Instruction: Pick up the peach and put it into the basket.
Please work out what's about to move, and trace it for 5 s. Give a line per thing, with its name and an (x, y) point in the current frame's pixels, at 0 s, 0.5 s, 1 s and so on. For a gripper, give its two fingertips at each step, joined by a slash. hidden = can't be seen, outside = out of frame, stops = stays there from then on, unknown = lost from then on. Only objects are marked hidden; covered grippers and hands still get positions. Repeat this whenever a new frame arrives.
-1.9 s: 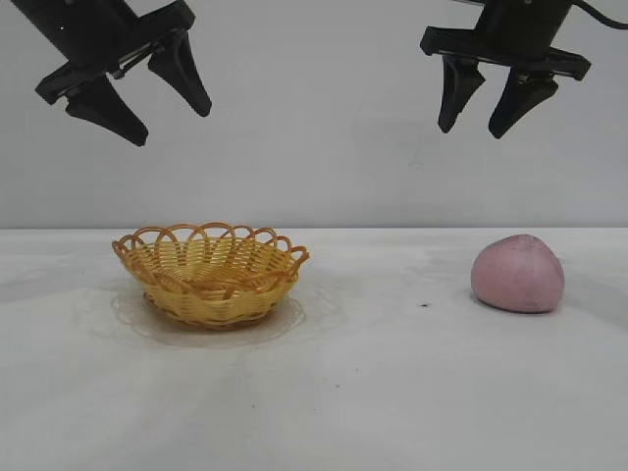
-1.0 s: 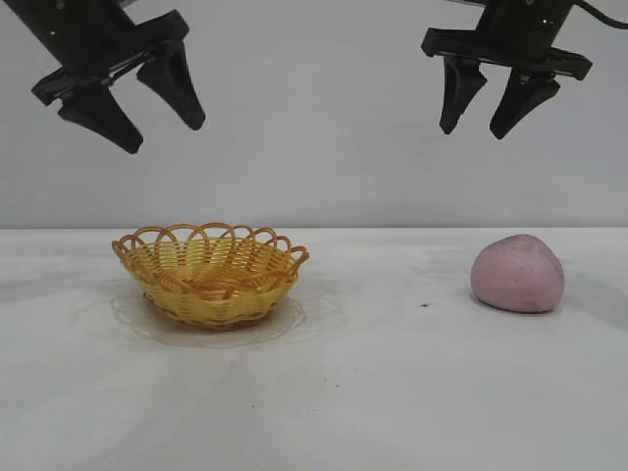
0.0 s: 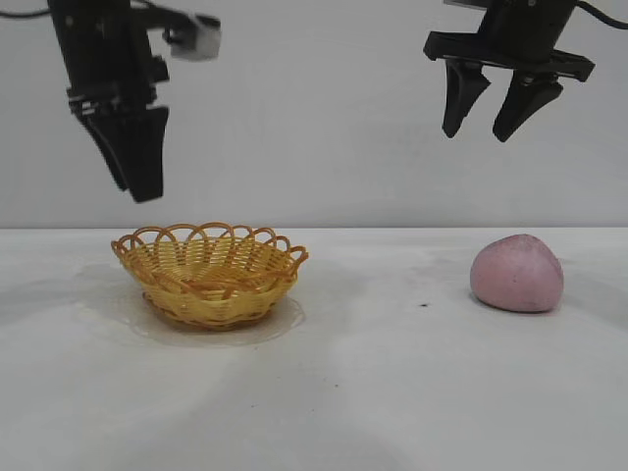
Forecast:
yellow wicker basket: (210, 276) (210, 276) (210, 276) (210, 276) (223, 265) (270, 207) (305, 193) (337, 248) (328, 249) (322, 269) (322, 270)
left gripper: (125, 189)/(149, 198) (149, 200)/(175, 202) (171, 213)/(192, 214) (171, 238)/(191, 243) (179, 239)/(193, 245) (196, 200)/(209, 194) (210, 204)/(222, 189) (233, 260)/(248, 240) (230, 261)/(244, 242) (214, 284)/(251, 261) (162, 281)/(255, 240)

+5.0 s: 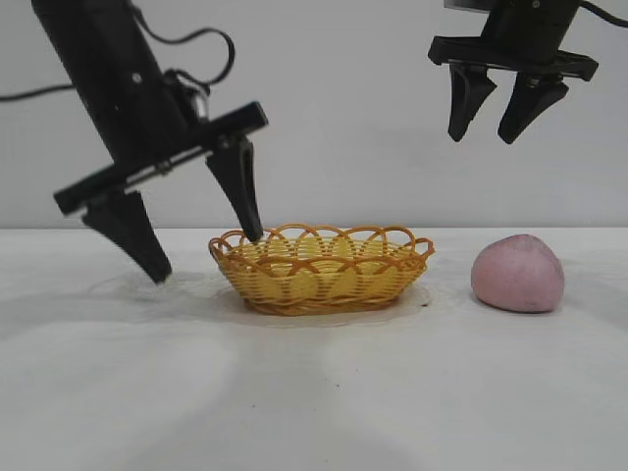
left gripper: (162, 281)/(255, 240) (65, 169)/(132, 171) outside outside outside outside outside outside outside outside outside
right gripper: (455, 140)/(507, 143) (456, 142)/(508, 145) (456, 142)/(508, 145) (455, 142)/(507, 145) (456, 142)/(508, 145) (456, 143)/(509, 145) (459, 144)/(512, 146) (464, 147)/(516, 149) (480, 148)/(533, 149) (507, 139)/(554, 144) (490, 156)/(530, 160)

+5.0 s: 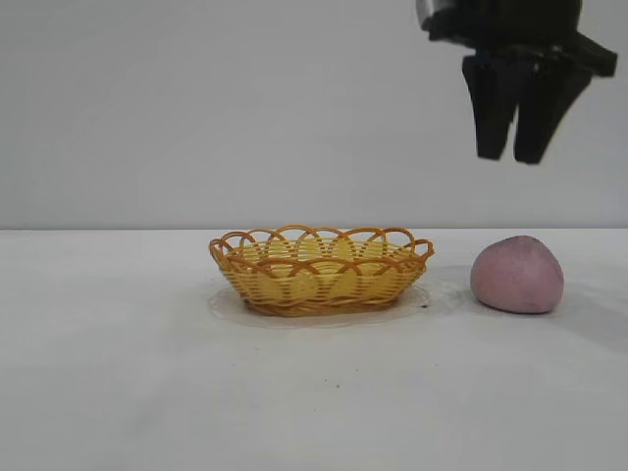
pink peach: (517, 274) (517, 274) (517, 271) (510, 208) (420, 151) (331, 193) (327, 228) (328, 258) stops
right gripper: (489, 158)/(528, 162) (503, 227)/(555, 228) (509, 264)/(544, 257) (508, 200)/(531, 191) (421, 142)/(443, 132) (332, 183)/(355, 171) (318, 220)/(350, 213) (313, 221)/(352, 221) (376, 207)/(427, 205) (498, 177)/(550, 176) (569, 128)/(625, 132)

